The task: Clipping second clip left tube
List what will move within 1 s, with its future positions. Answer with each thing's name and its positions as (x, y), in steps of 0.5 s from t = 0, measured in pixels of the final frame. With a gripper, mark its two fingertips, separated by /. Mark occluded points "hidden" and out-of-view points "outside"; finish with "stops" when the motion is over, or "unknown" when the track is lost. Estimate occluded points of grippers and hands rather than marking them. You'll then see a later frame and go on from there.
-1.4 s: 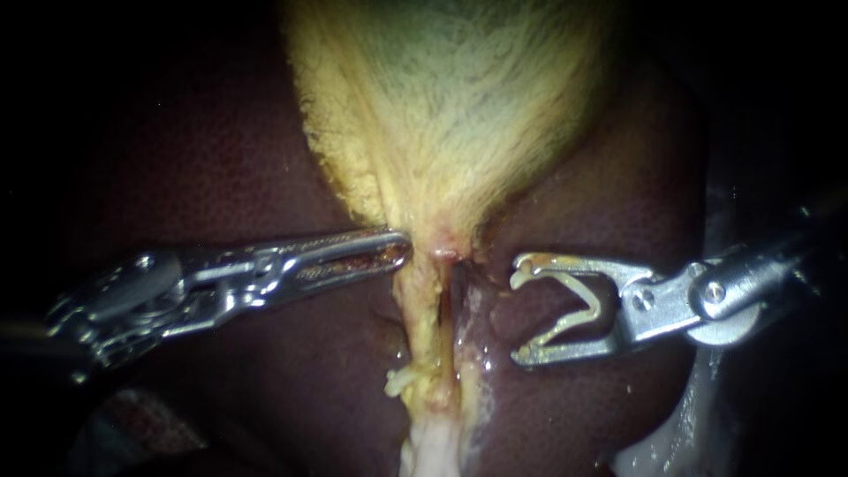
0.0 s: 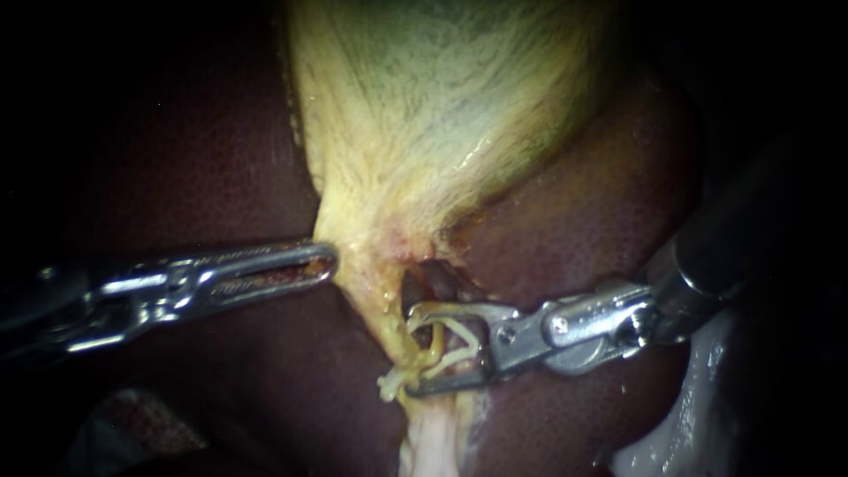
white surgical clip: (447, 344) (423, 354) (391, 375)
left gripper: (335, 254)/(334, 266) (347, 254)/(347, 266) (363, 254)/(363, 266)
right gripper: (409, 317)/(408, 390) (392, 327)/(382, 394) (354, 358)/(356, 411)

